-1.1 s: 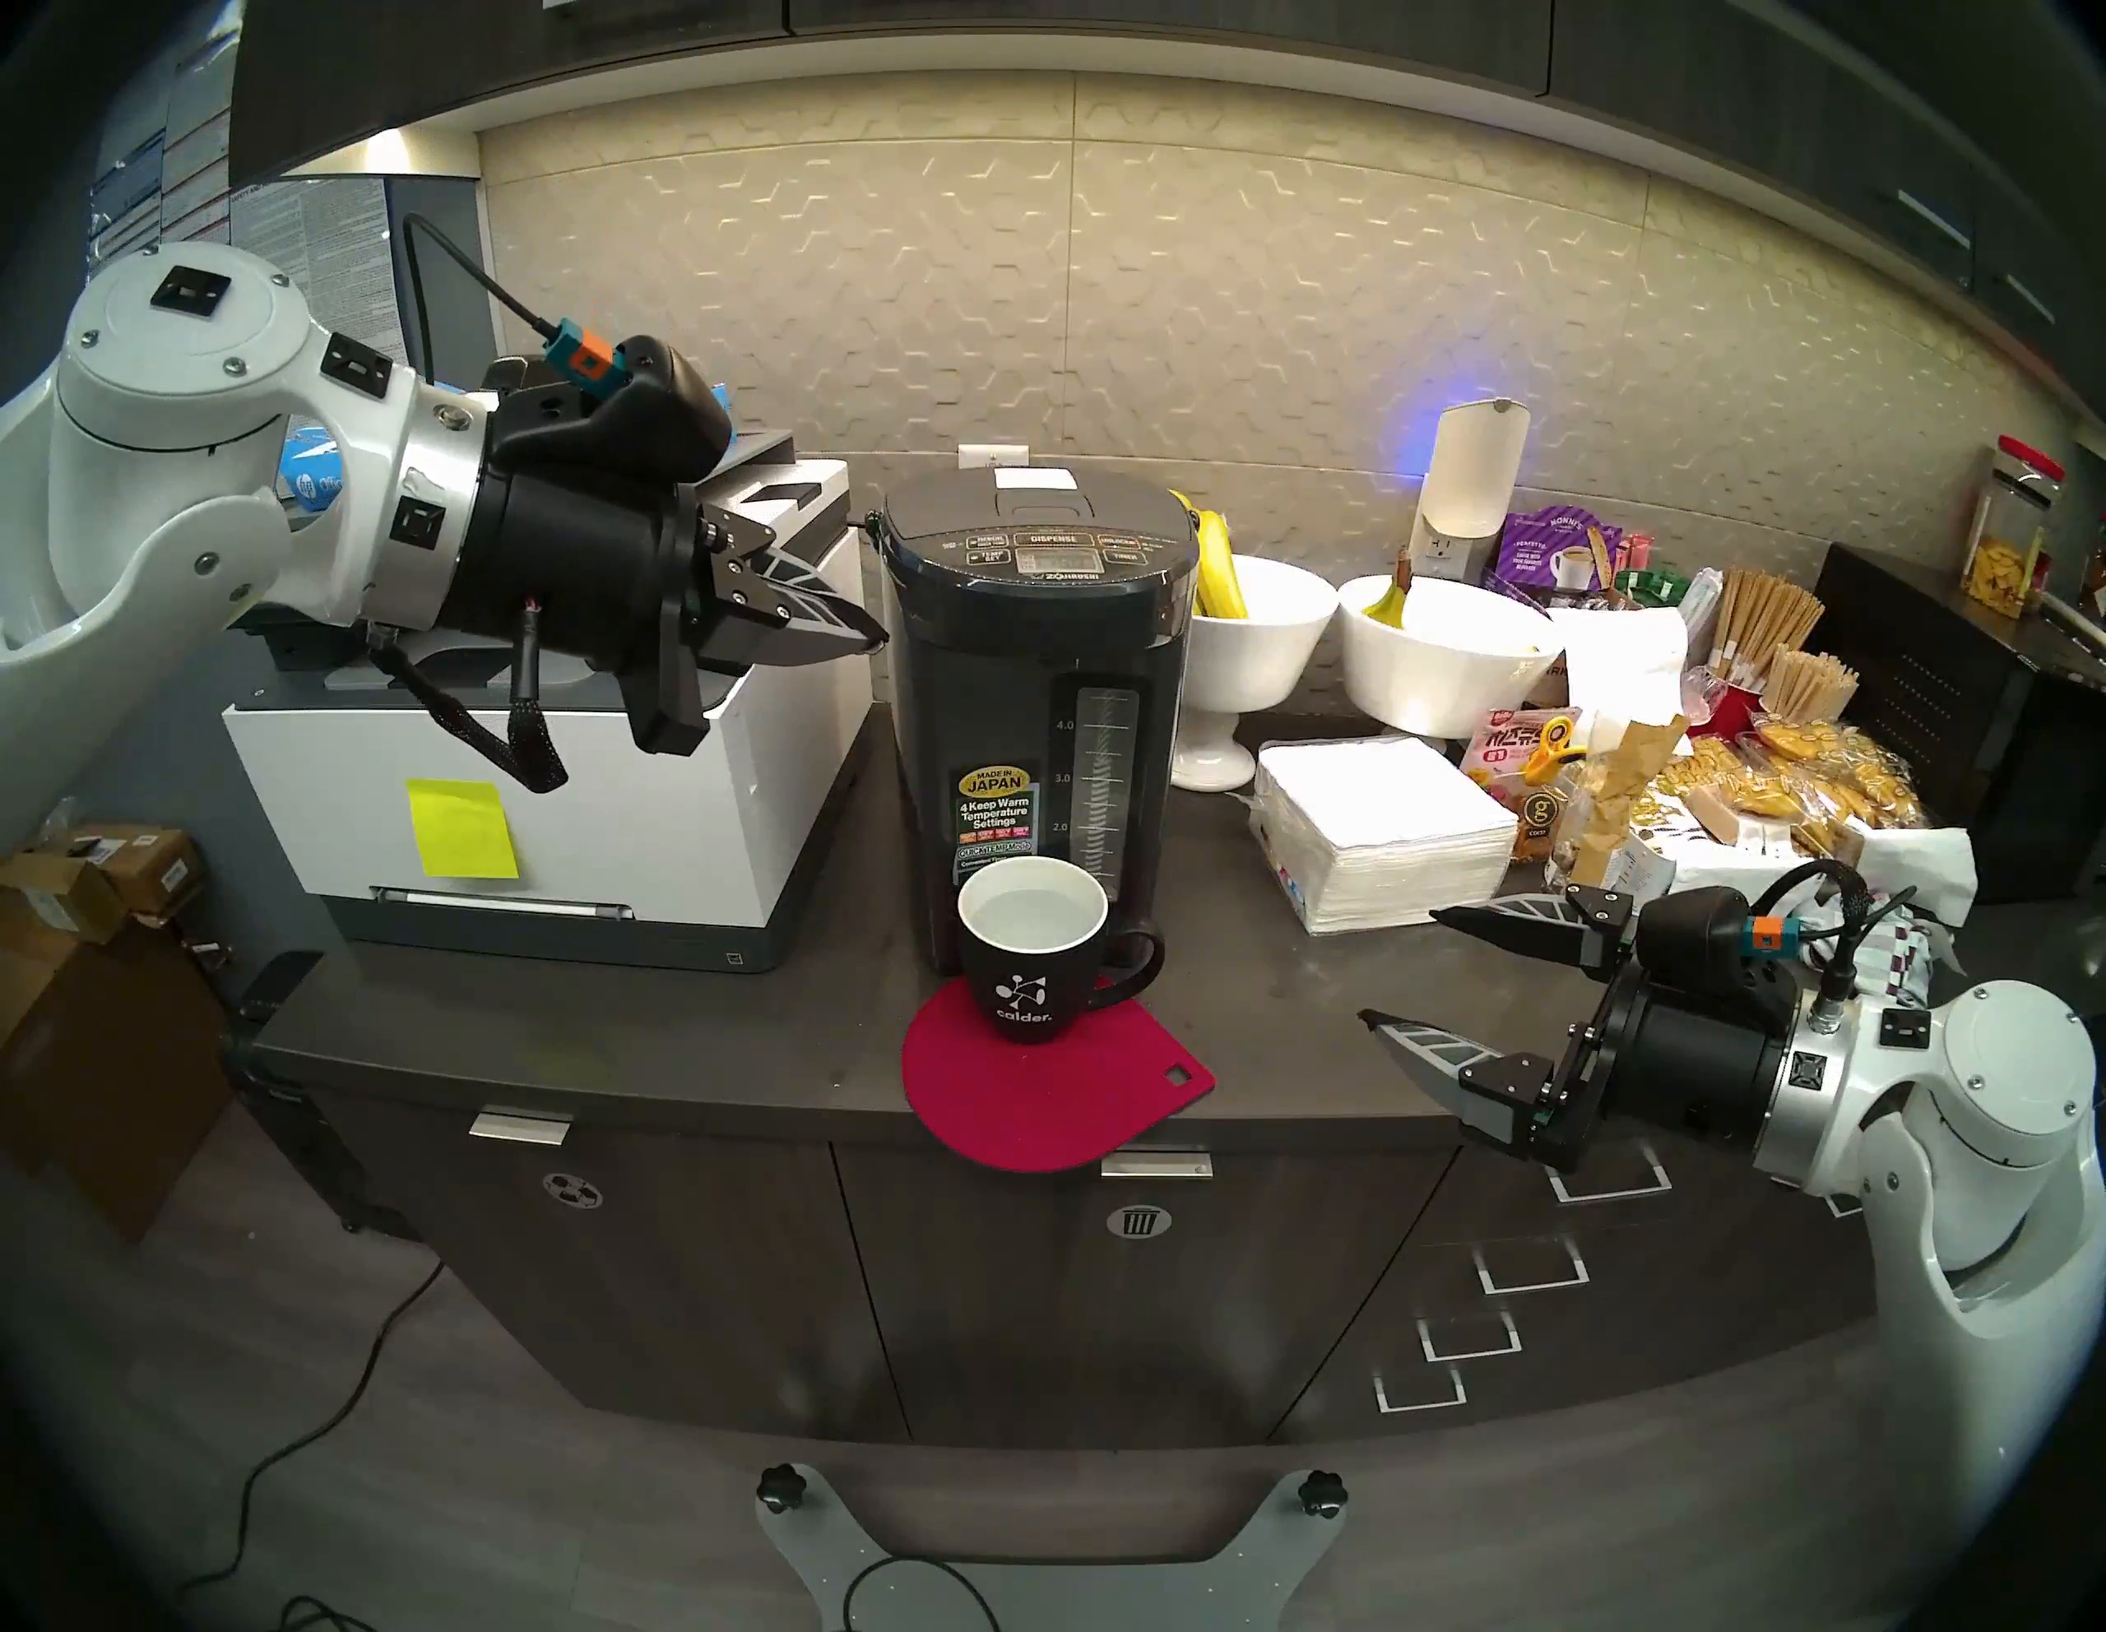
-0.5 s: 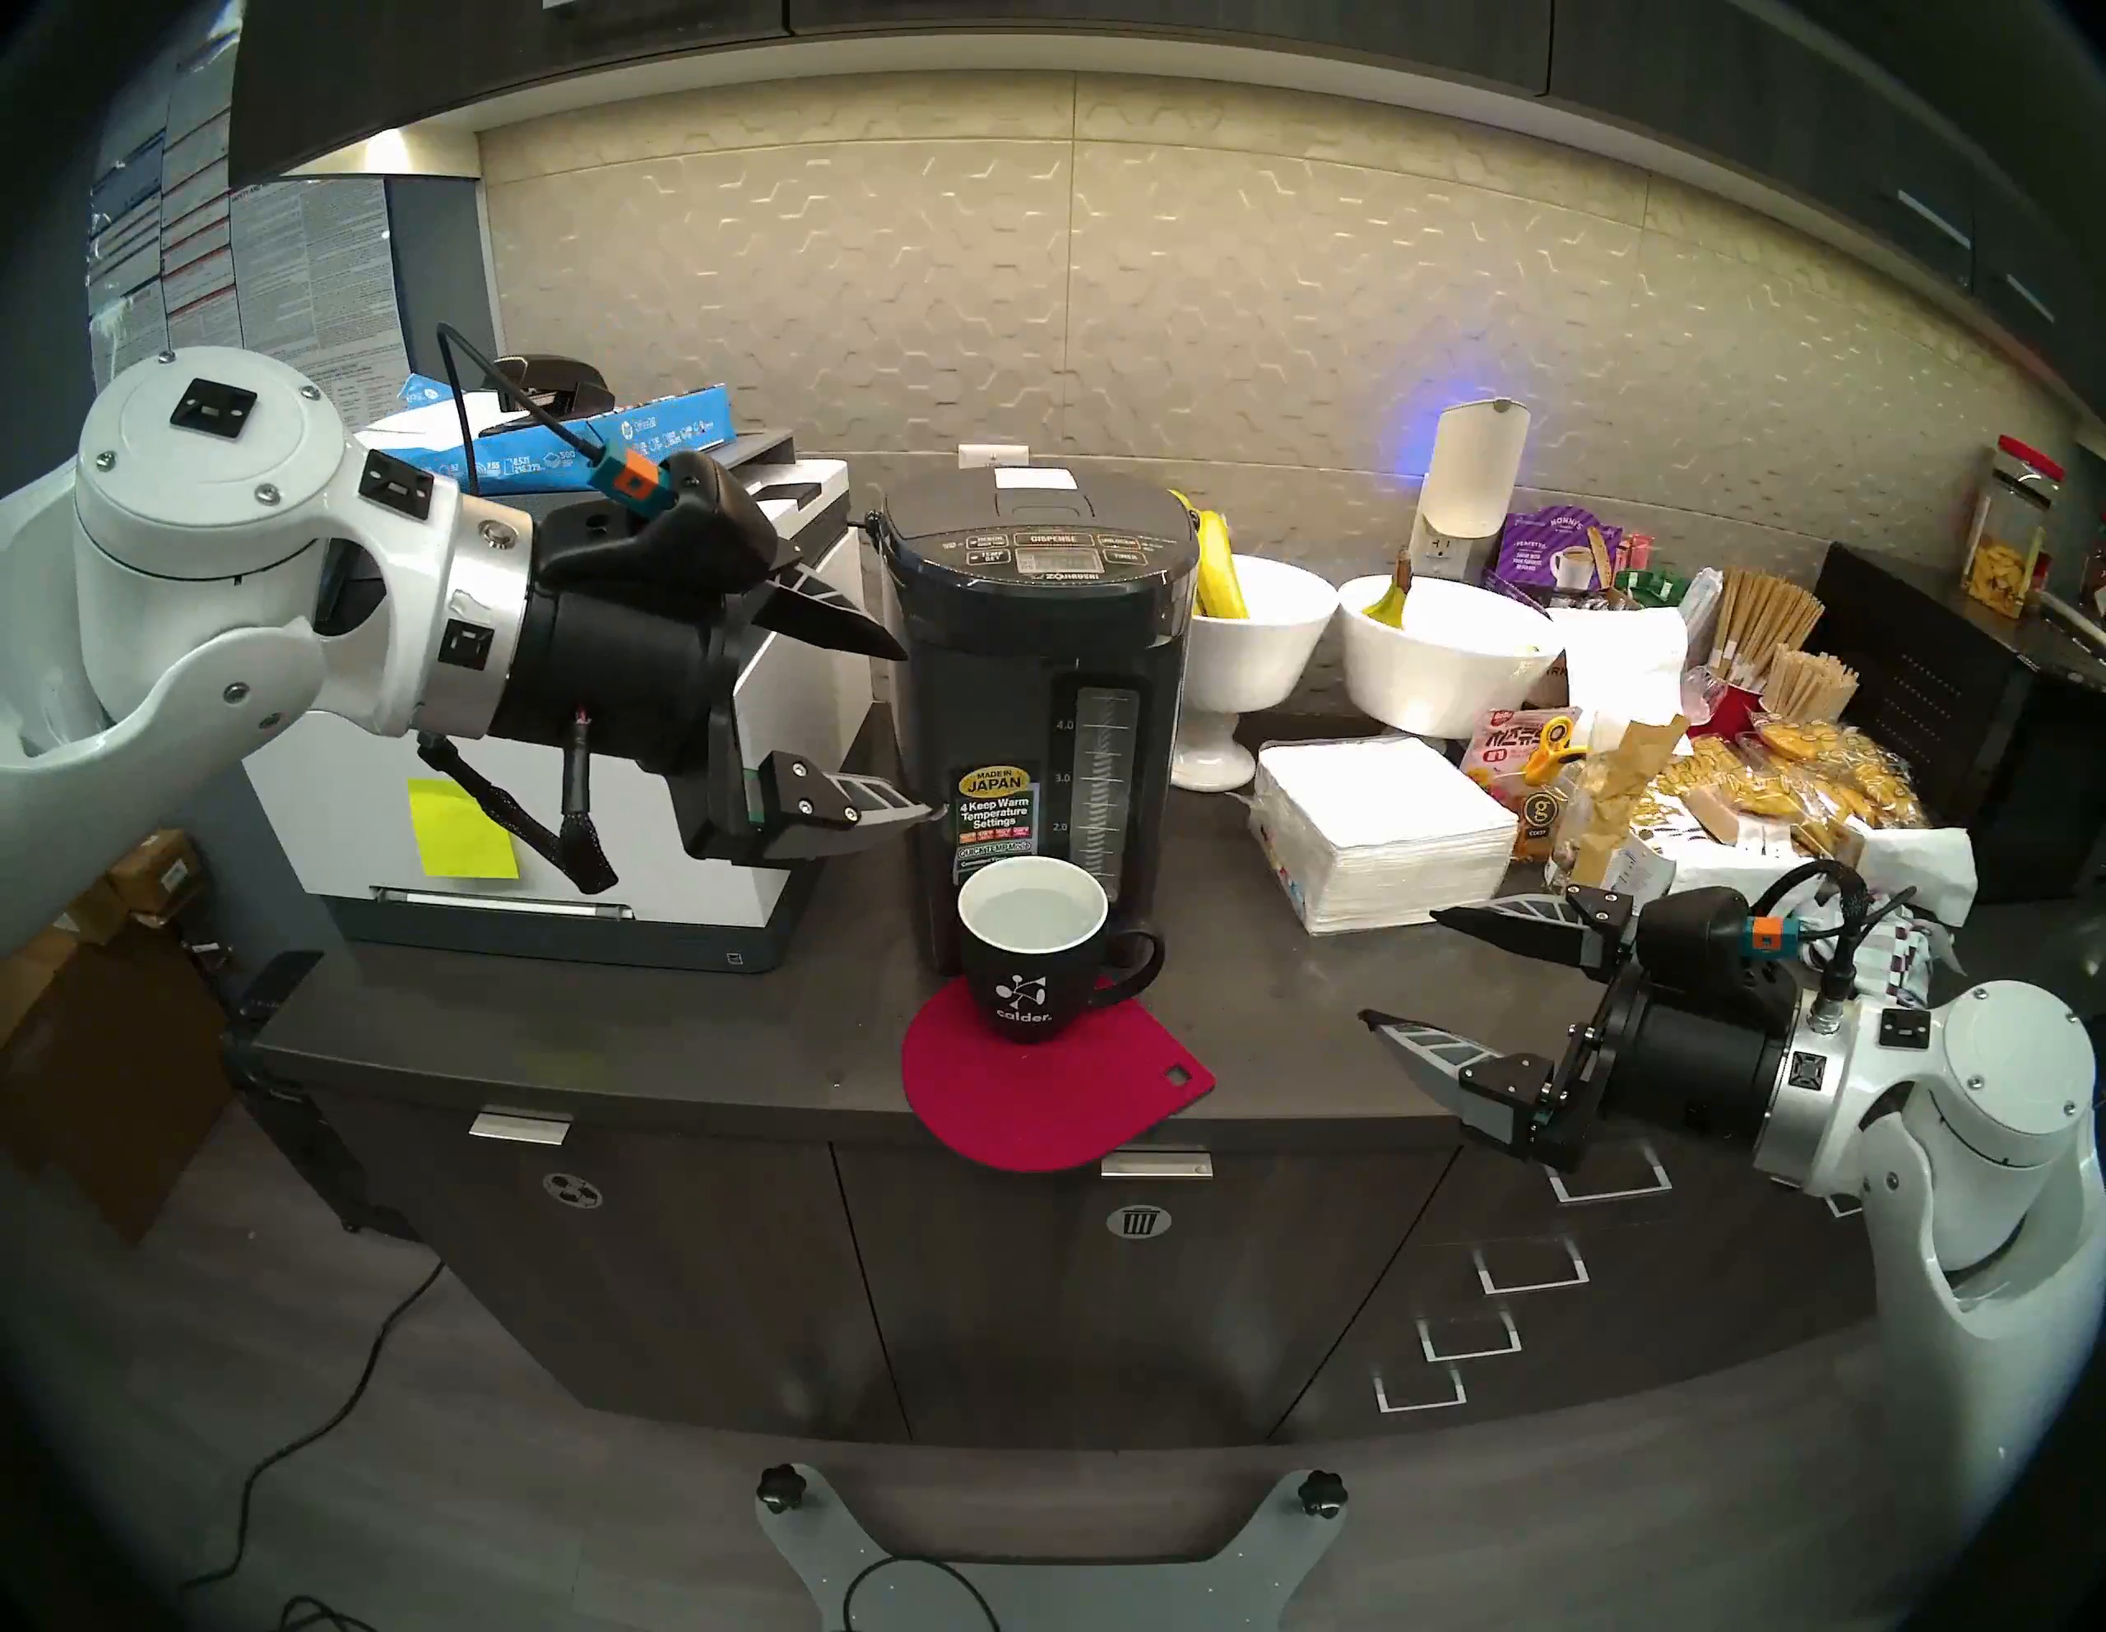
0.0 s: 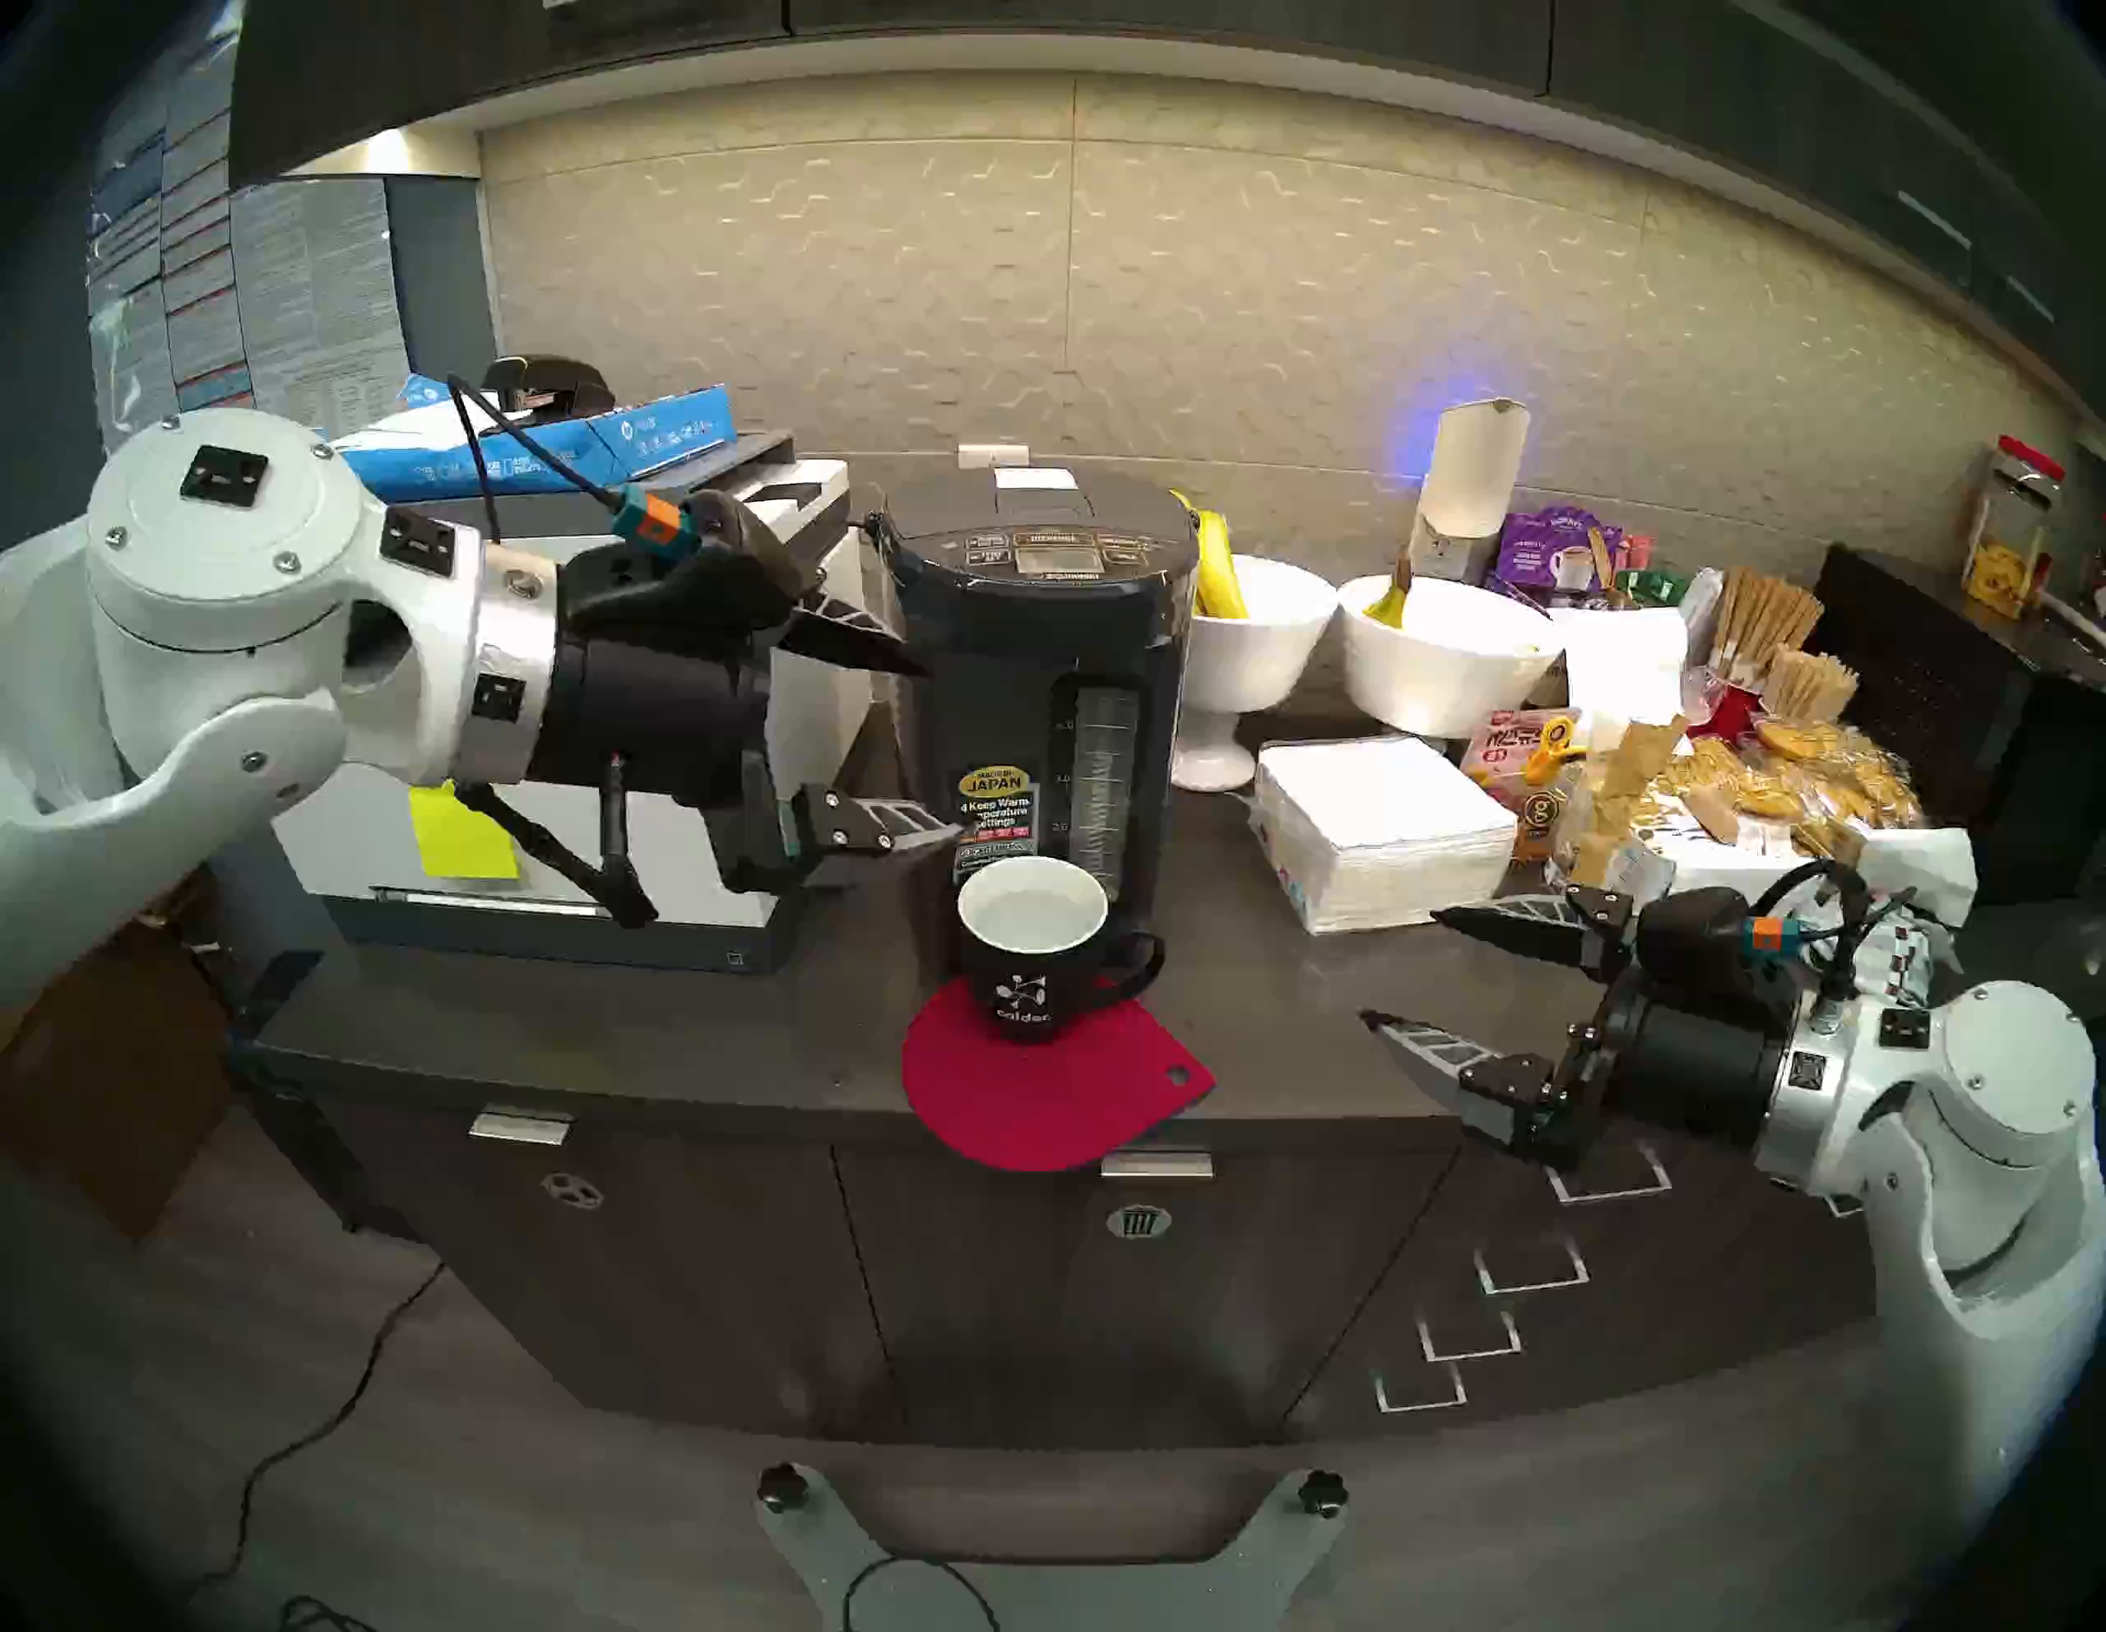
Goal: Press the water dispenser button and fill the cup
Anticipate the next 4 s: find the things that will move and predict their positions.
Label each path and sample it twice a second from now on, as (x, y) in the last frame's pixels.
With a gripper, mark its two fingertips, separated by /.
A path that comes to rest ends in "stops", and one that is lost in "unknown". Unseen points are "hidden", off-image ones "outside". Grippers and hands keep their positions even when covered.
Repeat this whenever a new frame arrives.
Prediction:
robot's left gripper: (925, 670)/(970, 811) (943, 661)/(997, 800) (955, 641)/(1019, 777) (959, 616)/(1035, 748) (953, 588)/(1043, 712) (938, 556)/(1042, 675) (911, 528)/(1029, 637) (869, 505)/(1003, 600) (813, 489)/(960, 569)

